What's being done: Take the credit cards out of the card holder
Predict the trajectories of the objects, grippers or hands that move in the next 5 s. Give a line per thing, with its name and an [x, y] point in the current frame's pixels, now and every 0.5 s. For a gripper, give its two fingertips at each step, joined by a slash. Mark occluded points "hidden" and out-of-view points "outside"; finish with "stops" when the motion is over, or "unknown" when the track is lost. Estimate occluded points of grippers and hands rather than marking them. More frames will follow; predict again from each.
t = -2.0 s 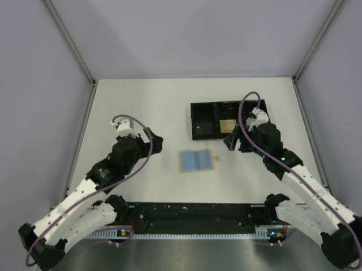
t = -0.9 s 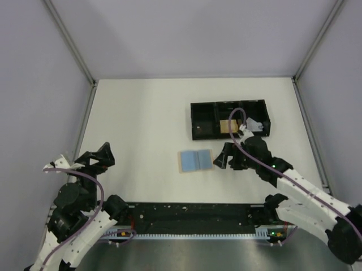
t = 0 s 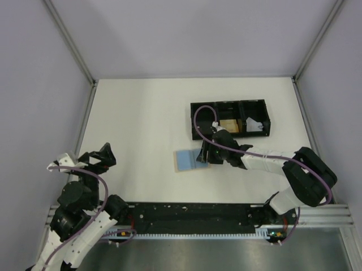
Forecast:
black credit card: hidden hidden hidden hidden hidden hidden [205, 153] [204, 153] hidden hidden [189, 161]
robot's left gripper: [87, 152]/[107, 143] [98, 148]/[115, 142] [162, 158]/[173, 156] [176, 166]/[184, 164] [183, 166]/[184, 166] [181, 167]/[182, 167] [177, 158]/[189, 155] [183, 159]/[188, 158] [182, 161]/[184, 161] [176, 158]/[180, 157] [175, 158]/[179, 157]
robot's right gripper: [197, 159]/[206, 160] [194, 156]/[203, 157] [197, 157]/[206, 157] [197, 158]/[206, 158] [191, 158]/[198, 158] [188, 154]/[196, 153] [203, 150]/[210, 149] [203, 155]/[211, 154] [199, 159]/[201, 159] [194, 160]/[197, 160] [188, 162]/[191, 162]

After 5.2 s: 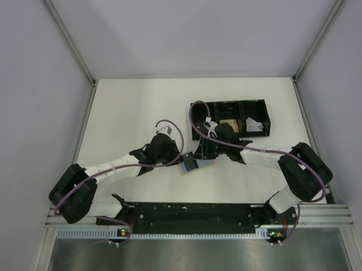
black credit card: [189, 161] [188, 162] [190, 162] [193, 161] [193, 161] [198, 159] [202, 156] [199, 161] [198, 164] [197, 154] [198, 130]
robot's left gripper: [181, 160]/[183, 159] [183, 164]/[183, 164] [184, 164]/[184, 164] [183, 166]/[183, 166] [183, 166]/[183, 166] [179, 169]/[179, 169] [177, 147]/[189, 154] [191, 137]/[195, 153] [198, 153]/[197, 159] [198, 153]/[198, 153] [195, 120]/[195, 120]
robot's right gripper: [193, 157]/[196, 157] [192, 160]/[195, 160] [195, 161]/[195, 161] [199, 160]/[199, 160] [195, 162]/[197, 162] [202, 160]/[202, 160] [206, 156]/[206, 156] [203, 162]/[203, 162] [203, 164]/[203, 164] [204, 162]/[209, 155] [237, 140]/[257, 134]

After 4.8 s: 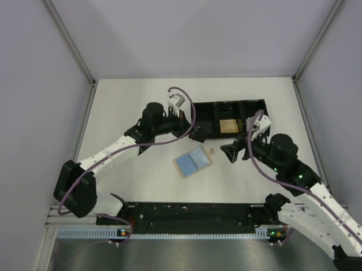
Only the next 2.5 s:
black credit card: [197, 135] [200, 120] [201, 127] stops
robot's left gripper: [196, 129]/[196, 129] [201, 112]/[201, 112] [205, 118]/[207, 117] [186, 115]/[204, 112] [117, 119]/[139, 112] [81, 148]/[100, 137]
robot's right gripper: [221, 146]/[238, 136] [250, 141]/[272, 139] [253, 141]/[276, 140] [264, 139]/[288, 140] [289, 138]/[315, 147] [297, 140]/[323, 151]

